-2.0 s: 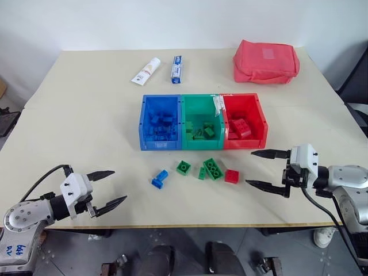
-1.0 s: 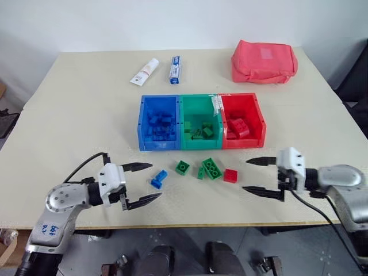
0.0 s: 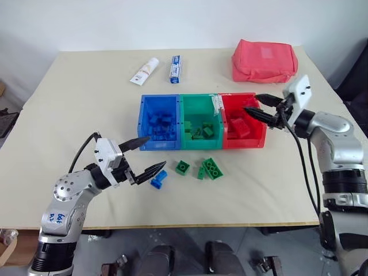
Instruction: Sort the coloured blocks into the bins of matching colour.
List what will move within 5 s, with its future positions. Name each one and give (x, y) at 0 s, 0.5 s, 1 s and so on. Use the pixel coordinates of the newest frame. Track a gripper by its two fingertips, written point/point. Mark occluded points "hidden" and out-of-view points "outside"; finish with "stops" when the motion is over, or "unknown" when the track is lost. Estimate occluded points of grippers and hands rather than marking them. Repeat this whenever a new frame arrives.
red square block: (251, 104) (240, 116) (237, 115) (238, 115) (238, 116) hidden (237, 115) (232, 114) (233, 115) (235, 115) hidden
long green block: (212, 168) (214, 169) (211, 168) (212, 167) (211, 156) (201, 120) (208, 129) stops
small narrow green block: (201, 173) (203, 173) (200, 173) (199, 172) (198, 171) (198, 171) (197, 171) (194, 169) (200, 161) (205, 154) (190, 123)
left gripper: (151, 137)/(166, 162) (148, 156)/(158, 183) (150, 163)/(158, 190) (149, 163)/(158, 191) (145, 159)/(157, 185) (126, 145)/(146, 165) (125, 150)/(141, 173) (138, 165)/(146, 191) (135, 163)/(145, 188) (132, 160)/(145, 185) (118, 148)/(136, 167)
right gripper: (255, 96)/(243, 108) (265, 137)/(255, 160) (234, 164)/(231, 188) (224, 164)/(217, 179) (218, 153)/(210, 164) (216, 117)/(205, 130) (234, 132)/(225, 154) (241, 151)/(237, 176) (224, 151)/(220, 167) (207, 151)/(203, 157) (212, 105)/(198, 120)

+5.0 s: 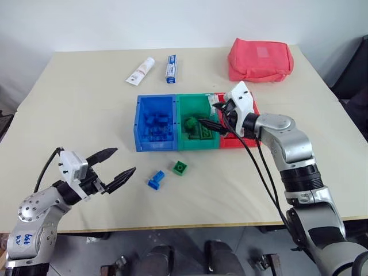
red square block: hidden (235, 115) (238, 115) (242, 116) (244, 116) (243, 116) (239, 116) (241, 116) stops
long green block: (205, 129) (206, 129) (209, 129) (213, 129) (214, 129) (214, 129) (210, 129) (212, 129) stops
small narrow green block: (190, 123) (187, 128) (191, 128) (195, 128) (196, 128) hidden (191, 128) (194, 128) stops
green square block: (179, 168) (181, 168) (183, 167) (189, 164) (197, 144) (201, 124) (200, 129) (202, 129) stops
small blue block: (159, 177) (159, 176) hidden hidden (165, 175) (165, 174) (162, 174) (164, 174) (163, 174) (163, 168) (157, 119)
small blue block: (154, 185) (154, 184) (157, 183) (160, 182) stops
left gripper: (118, 148)/(136, 167) (109, 161)/(124, 180) (171, 160)/(187, 173) (188, 158)/(200, 171) (196, 138)/(208, 146) (184, 120)/(199, 130) (139, 138)/(152, 162) (133, 159)/(144, 183) (161, 164)/(177, 178) (164, 164)/(170, 171) (156, 113)/(165, 117)
right gripper: (212, 105)/(198, 120) (242, 141)/(238, 168) (248, 156)/(244, 185) (257, 159)/(248, 188) (269, 148)/(253, 173) (268, 141)/(251, 164) (244, 148)/(235, 177) (233, 150)/(228, 180) (238, 160)/(232, 190) (248, 158)/(240, 187) (258, 148)/(243, 174)

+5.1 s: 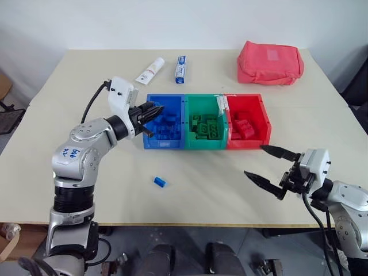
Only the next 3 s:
small blue block: (155, 109) (167, 109) (169, 119) stops
small blue block: (160, 182) (158, 182) (159, 182) (159, 182) (158, 183) (162, 173) (163, 126)
left gripper: (155, 103)/(164, 106) (165, 103)/(183, 112) (130, 129)/(143, 148) (119, 158)/(124, 185) (165, 172)/(161, 196) (163, 169)/(163, 176) (165, 119)/(173, 126)
right gripper: (259, 146)/(244, 171) (268, 137)/(248, 159) (254, 140)/(241, 167) (237, 155)/(233, 186) (241, 169)/(238, 200) (250, 167)/(243, 195) (270, 134)/(252, 157)

